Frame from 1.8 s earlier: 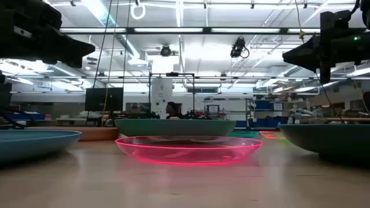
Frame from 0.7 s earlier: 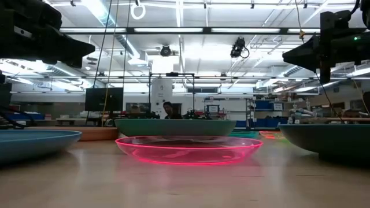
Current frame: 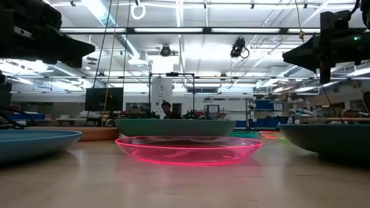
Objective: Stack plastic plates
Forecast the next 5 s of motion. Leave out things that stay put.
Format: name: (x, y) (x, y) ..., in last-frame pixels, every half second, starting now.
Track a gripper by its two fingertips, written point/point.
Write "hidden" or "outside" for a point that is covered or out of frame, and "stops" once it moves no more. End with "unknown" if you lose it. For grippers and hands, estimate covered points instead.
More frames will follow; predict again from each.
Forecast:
robot's left gripper: (94, 49)/(92, 48) (94, 49)/(92, 48) (94, 49)/(92, 48) (94, 19)/(92, 17) (89, 2)/outside outside (81, 12)/(78, 8) (56, 23)/(53, 19) (19, 23)/(13, 20) outside outside
robot's right gripper: (282, 56)/(283, 60) (282, 56)/(283, 60) (282, 56)/(283, 60) (282, 56)/(283, 59) (284, 39)/(283, 44) (280, 39)/(279, 44) (269, 39)/(269, 44) (249, 43)/(249, 46) (222, 45)/(222, 49) (211, 45)/(212, 49) (210, 40)/(211, 42)

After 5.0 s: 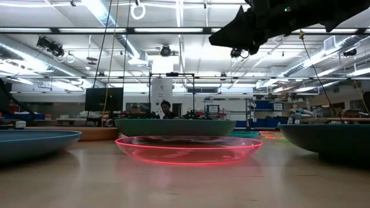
light green opaque plate: (175, 128) (175, 128) (175, 128) (175, 128) (175, 128) (175, 128) (173, 128) (171, 128) (173, 121) (167, 96) (132, 78)
robot's left gripper: outside (23, 72)/(7, 70) (97, 83)/(83, 86) (126, 82)/(118, 87) (143, 81)/(134, 86) (136, 111)/(125, 115) (133, 122)/(126, 126) (130, 126)/(129, 127) (134, 120)/(133, 120) (135, 84)/(134, 84) (96, 56)/(95, 56)
robot's right gripper: (210, 40)/(211, 43) (208, 44)/(209, 46) (209, 43)/(210, 45) (211, 46)/(212, 48) (212, 49)/(213, 51) (212, 50)/(214, 52) (212, 50)/(214, 52) (212, 50)/(214, 52) (213, 51)/(214, 52) (213, 51)/(214, 53) (212, 41)/(213, 43)

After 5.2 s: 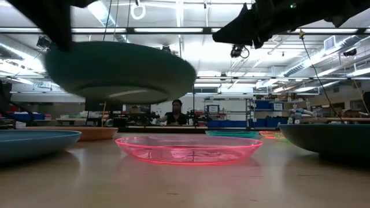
light green opaque plate: (120, 72) (52, 72) (23, 72) (22, 91) (20, 110) (20, 122) stops
robot's left gripper: (66, 50)/(65, 50) outside outside outside outside outside outside outside (56, 88)/(43, 92) (129, 95)/(122, 98) (118, 106)/(112, 109)
robot's right gripper: (214, 38)/(215, 40) (215, 40)/(216, 42) (215, 41)/(216, 42) (214, 42)/(216, 44) (214, 42)/(215, 44) (214, 42)/(215, 44) (214, 41)/(215, 43) (214, 41)/(215, 43) (216, 50)/(217, 52) (243, 72)/(242, 74) (276, 84)/(275, 86)

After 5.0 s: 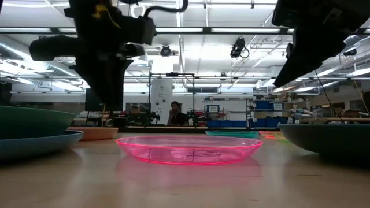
dark teal opaque plate: (346, 141) (346, 141) (346, 141) (346, 141) (346, 141) (346, 141) (331, 138) (326, 118) (308, 103) (238, 77) (157, 68)
robot's left gripper: (118, 106)/(112, 109) (127, 109)/(124, 110) (199, 92)/(194, 94) (242, 99)/(237, 105) (290, 105)/(283, 116) (307, 129)/(297, 143) (302, 134)/(298, 139) (298, 136)/(296, 139) (272, 112)/(271, 113) (203, 67)/(201, 67) (122, 54)/(120, 53)
robot's right gripper: (276, 84)/(275, 86) (311, 102)/(307, 104) (365, 116)/(356, 120) (355, 84)/(348, 90) (347, 65)/(342, 73) (342, 65)/(338, 72) (342, 64)/(337, 72) (341, 64)/(337, 72) (324, 66)/(321, 71) (285, 45)/(287, 49) (261, 14)/(262, 19)

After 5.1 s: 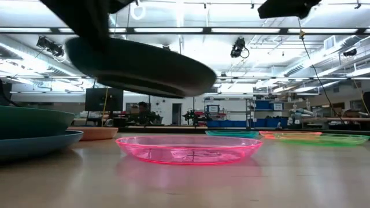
dark teal opaque plate: (140, 68) (62, 62) (41, 78) (19, 93) (9, 102) (12, 107) stops
robot's left gripper: (104, 51)/(101, 51) (5, 32)/(1, 30) outside outside outside outside (89, 81)/(88, 83) (111, 88)/(110, 91) (101, 109)/(100, 112) (89, 124)/(91, 125) (84, 132)/(85, 134)
robot's right gripper: (258, 11)/(259, 16) (250, 16)/(252, 20) (243, 22)/(245, 26) (242, 20)/(244, 25) (242, 20)/(244, 25) (243, 18)/(244, 24) (238, 29)/(239, 35) (243, 21)/(244, 27) (246, 17)/(247, 23) stops

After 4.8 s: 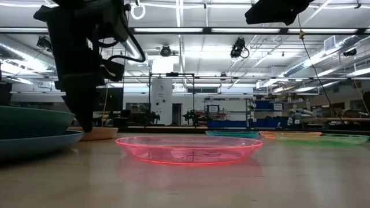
terracotta opaque plate: (72, 133) (71, 133) (66, 112) (62, 90) (58, 68) (37, 66) (16, 63) (11, 69) (8, 90) hidden (9, 105)
robot's left gripper: (86, 129)/(88, 132) (81, 133)/(81, 134) (77, 132)/(77, 132) (81, 103)/(81, 103) (45, 45)/(45, 45) outside outside outside outside outside outside

